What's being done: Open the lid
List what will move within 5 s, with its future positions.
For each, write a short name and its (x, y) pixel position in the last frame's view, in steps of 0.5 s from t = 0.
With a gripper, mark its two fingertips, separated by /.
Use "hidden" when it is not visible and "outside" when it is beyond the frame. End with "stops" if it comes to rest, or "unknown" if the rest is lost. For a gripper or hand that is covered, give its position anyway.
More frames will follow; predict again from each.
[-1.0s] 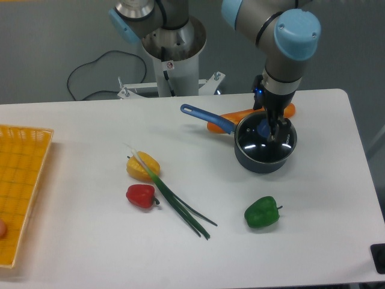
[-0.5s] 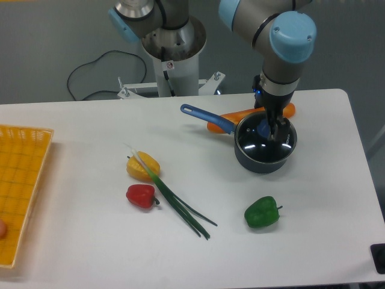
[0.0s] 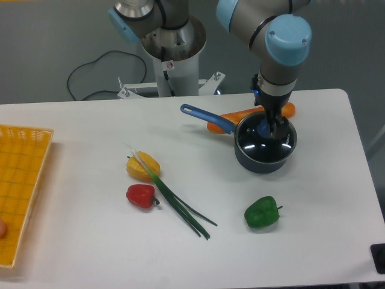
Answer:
gripper: (272, 134)/(260, 105) (275, 132)/(262, 103) (278, 134)/(268, 105) (282, 147)/(278, 117) (282, 154)/(282, 124) (272, 153)/(277, 124) (269, 142)/(276, 114) (268, 142)/(275, 114) (269, 143)/(275, 115) (269, 147)/(274, 118) (269, 146)/(273, 121)

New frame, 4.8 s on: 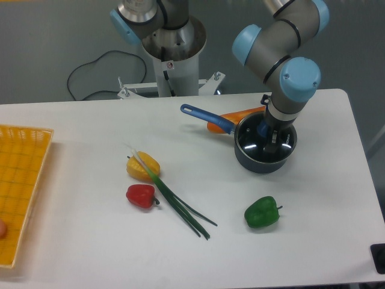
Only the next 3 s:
glass lid with blue knob: (266, 137) (266, 138) (265, 139) (267, 139) (267, 142) (261, 148) (254, 155)
gripper: (269, 146)/(273, 120) (269, 145)/(273, 120) (270, 143)/(273, 123) (272, 143)/(274, 124) (280, 140)/(279, 120) (275, 146)/(270, 126) (260, 156)/(253, 136)

